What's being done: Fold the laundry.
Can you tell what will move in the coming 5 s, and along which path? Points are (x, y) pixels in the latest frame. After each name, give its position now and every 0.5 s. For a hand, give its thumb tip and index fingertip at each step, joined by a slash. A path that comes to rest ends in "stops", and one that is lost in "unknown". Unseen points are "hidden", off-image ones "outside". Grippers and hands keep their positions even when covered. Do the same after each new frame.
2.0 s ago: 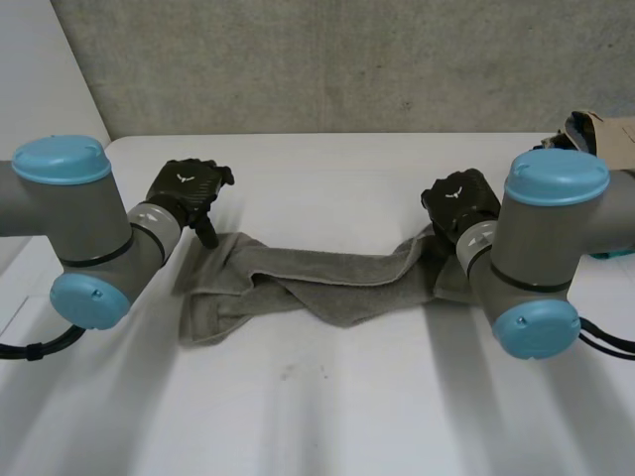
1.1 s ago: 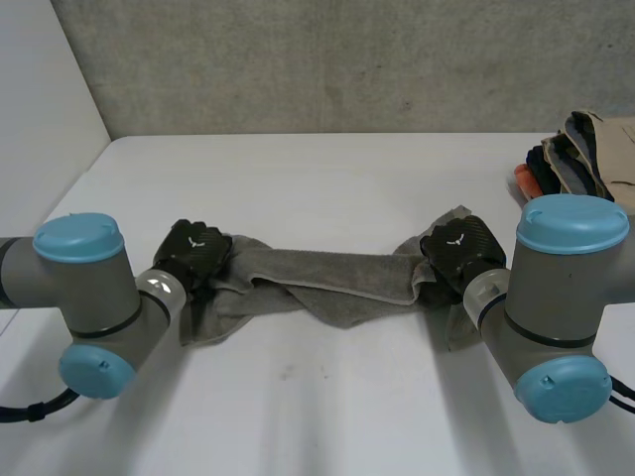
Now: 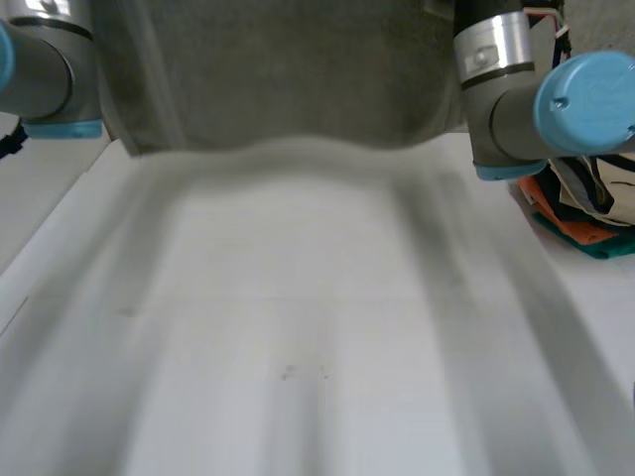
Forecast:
gray towel: (278, 64) (308, 197) (323, 228) (323, 229) (331, 299) (331, 290) (340, 280) (342, 279) (344, 280) (301, 275) (274, 295)
left robot hand: outside (174, 214)/(180, 186) (167, 208)/(174, 177) (165, 212)/(173, 181) (132, 369)/(154, 336) (170, 282)/(182, 251) (193, 259)/(213, 200) (197, 283)/(216, 200) (186, 284)/(200, 194) (127, 244)/(124, 143) (189, 269)/(201, 173)
right robot hand: outside (412, 264)/(393, 226) (433, 294)/(433, 244) (444, 295)/(440, 267) (531, 347)/(511, 322) (502, 261)/(488, 236) (497, 223)/(487, 156) (519, 302)/(503, 240) (515, 281)/(496, 247) (268, 248)/(238, 220) (311, 276)/(266, 188)

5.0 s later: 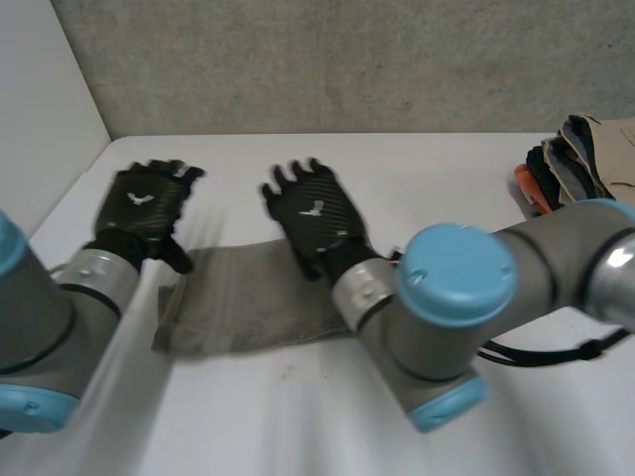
gray towel: (274, 295) (277, 295) (311, 313) (294, 317) (297, 317) (294, 318) (292, 319) (289, 315) (292, 291) (350, 246) (470, 183)
left robot hand: (189, 269)/(201, 173) (234, 303)/(257, 211) (222, 285)/(241, 187) (221, 273)/(233, 175) (297, 325)/(308, 234) (299, 308)/(337, 211) (301, 291)/(365, 189) (301, 283)/(376, 179) (297, 275)/(370, 170) (285, 259)/(354, 150) (281, 255)/(348, 144)
right robot hand: (311, 276)/(266, 188) (380, 330)/(366, 296) (371, 296)/(348, 249) (298, 327)/(263, 234) (349, 315)/(331, 235) (327, 335)/(307, 267) (305, 354)/(283, 299) (290, 351)/(266, 300) (289, 323)/(268, 280) (330, 281)/(316, 243) outside

